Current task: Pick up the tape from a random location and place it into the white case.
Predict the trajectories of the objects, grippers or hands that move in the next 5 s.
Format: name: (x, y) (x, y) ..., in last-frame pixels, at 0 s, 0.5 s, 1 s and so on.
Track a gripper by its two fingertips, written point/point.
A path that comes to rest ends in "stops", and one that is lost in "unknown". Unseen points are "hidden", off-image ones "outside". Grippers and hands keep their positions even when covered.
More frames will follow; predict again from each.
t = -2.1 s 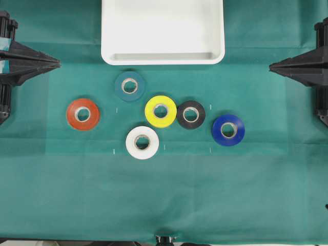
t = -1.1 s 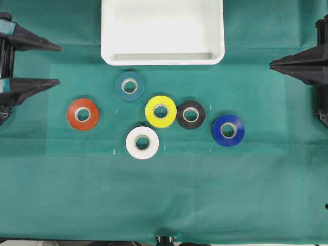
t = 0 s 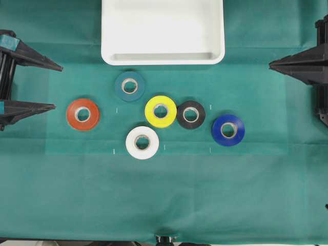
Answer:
robot's left gripper: (64, 66)/(53, 114) (64, 66)/(53, 114) (89, 66)/(80, 113) (149, 72)/(142, 120) (165, 74)/(159, 123) (168, 75)/(162, 123) (167, 85)/(163, 127) (163, 86)/(159, 128) (162, 86)/(159, 128) (163, 88)/(159, 129) (157, 102)/(155, 140)
robot's right gripper: (281, 70)/(281, 68) (281, 70)/(281, 68) (280, 71)/(280, 68) (279, 71)/(279, 68) (279, 71)/(279, 68) (279, 71)/(279, 68) (279, 71)/(279, 68) (275, 72)/(275, 69) stops

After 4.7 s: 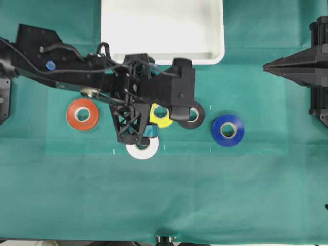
yellow tape roll: (160, 111) (160, 111) (160, 111) (160, 111) (160, 111) (160, 111) (159, 111) (159, 111) (159, 111) (157, 110) (153, 109)
robot's left gripper: (161, 94)/(158, 134) (159, 108)/(157, 144) (162, 111)/(160, 146) (163, 110)/(162, 143) (162, 110)/(162, 143) (161, 110)/(160, 142) (158, 122)/(158, 130) (158, 123)/(158, 131) (158, 123)/(158, 131) (159, 122)/(159, 130) (154, 119)/(153, 128)

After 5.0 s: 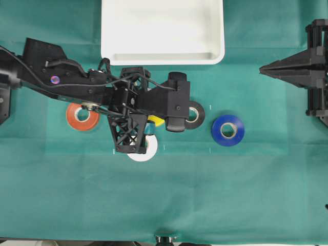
yellow tape roll: (153, 109) (143, 106) (142, 106) (140, 106) (141, 104) (143, 96) (147, 53) (150, 12) (149, 5) (149, 6) (152, 12)
robot's left gripper: (154, 119)/(153, 128) (149, 118)/(148, 128) (144, 119)/(143, 129) (144, 119)/(143, 129) (144, 119)/(143, 129) (145, 110)/(144, 121) (150, 57)/(152, 67) (154, 17)/(157, 27) (153, 12)/(155, 22) (153, 12)/(156, 23) (157, 20)/(160, 29)

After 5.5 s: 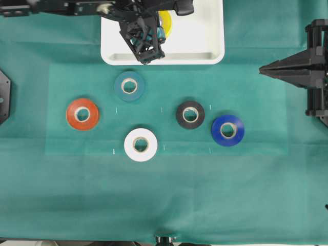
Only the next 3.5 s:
robot's left gripper: (161, 33)/(163, 41) (158, 29)/(160, 37) (159, 32)/(161, 40) (156, 25)/(163, 43) (153, 20)/(164, 48) (157, 4)/(169, 36) outside/(168, 30) unknown

